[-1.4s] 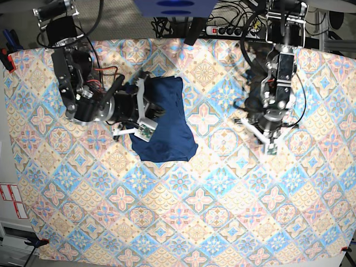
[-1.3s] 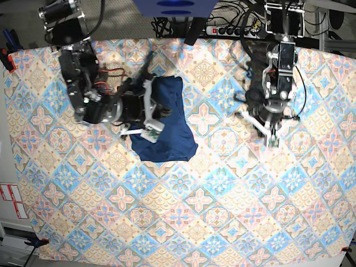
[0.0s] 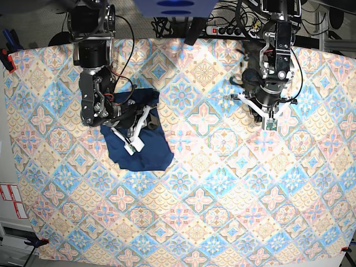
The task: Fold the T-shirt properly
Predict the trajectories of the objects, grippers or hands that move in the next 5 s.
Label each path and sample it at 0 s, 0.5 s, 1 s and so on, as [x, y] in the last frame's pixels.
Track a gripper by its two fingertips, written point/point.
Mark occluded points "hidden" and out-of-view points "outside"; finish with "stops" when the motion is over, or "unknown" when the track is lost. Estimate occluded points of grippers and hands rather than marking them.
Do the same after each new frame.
navy blue T-shirt: [136, 131] [127, 136] [118, 140] [109, 145] [109, 145] [109, 145] [109, 145] [110, 144] [113, 143] stops
robot's left gripper: [255, 117]/[255, 117] [255, 118]/[254, 118] [252, 118]/[251, 118] [252, 115]/[252, 115] [252, 115]/[252, 115] [252, 115]/[252, 115] [253, 116]/[253, 116] [252, 116]/[252, 116] [254, 109]/[254, 109] [260, 96]/[260, 96] [266, 57]/[266, 57]
robot's right gripper: [153, 117]/[153, 117] [124, 131]/[124, 131] [132, 140]/[132, 140] [128, 156]/[128, 156] [107, 139]/[107, 139] [123, 125]/[123, 125] [111, 122]/[111, 122] [113, 106]/[113, 106] [133, 111]/[133, 111] [97, 114]/[97, 114] [56, 54]/[56, 54]

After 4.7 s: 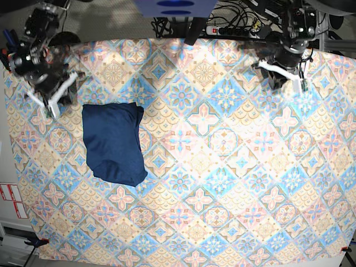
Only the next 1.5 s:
robot's left gripper: [267, 84]/[267, 84] [264, 38]/[264, 38] [249, 1]/[249, 2] [233, 4]/[233, 4]
robot's right gripper: [71, 96]/[71, 96] [56, 27]/[56, 27] outside outside

